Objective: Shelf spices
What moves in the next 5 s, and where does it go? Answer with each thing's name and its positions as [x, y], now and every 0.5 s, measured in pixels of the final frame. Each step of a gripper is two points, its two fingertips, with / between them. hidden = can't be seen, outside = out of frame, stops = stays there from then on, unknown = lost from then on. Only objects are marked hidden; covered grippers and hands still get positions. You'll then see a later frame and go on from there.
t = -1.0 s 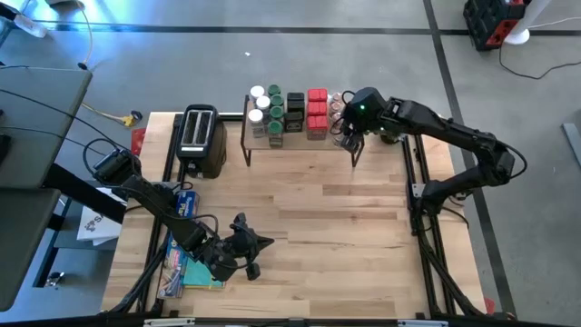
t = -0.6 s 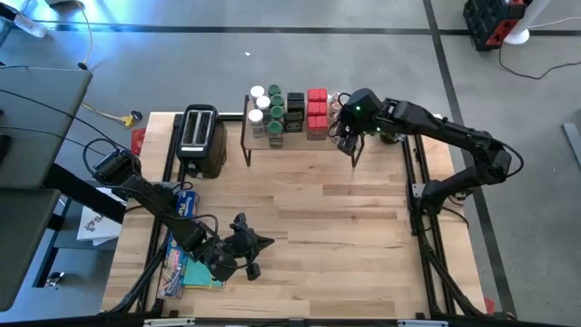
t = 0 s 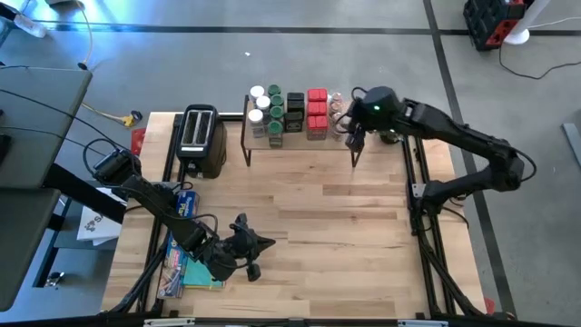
robot's left gripper: [275, 241]/[275, 241] [252, 208]/[252, 208] [216, 174]/[216, 174] [220, 182]/[220, 182] [227, 194]/[227, 194] [230, 186]/[230, 186] [231, 186]/[231, 186] [228, 184]/[228, 184] [228, 177]/[228, 177] stops
robot's right gripper: [340, 126]/[344, 117] [358, 170]/[359, 159] [366, 194]/[364, 184] [366, 206]/[363, 197] [369, 209]/[365, 199] [367, 215]/[362, 205] [363, 217]/[361, 208] [369, 218]/[365, 209] stops

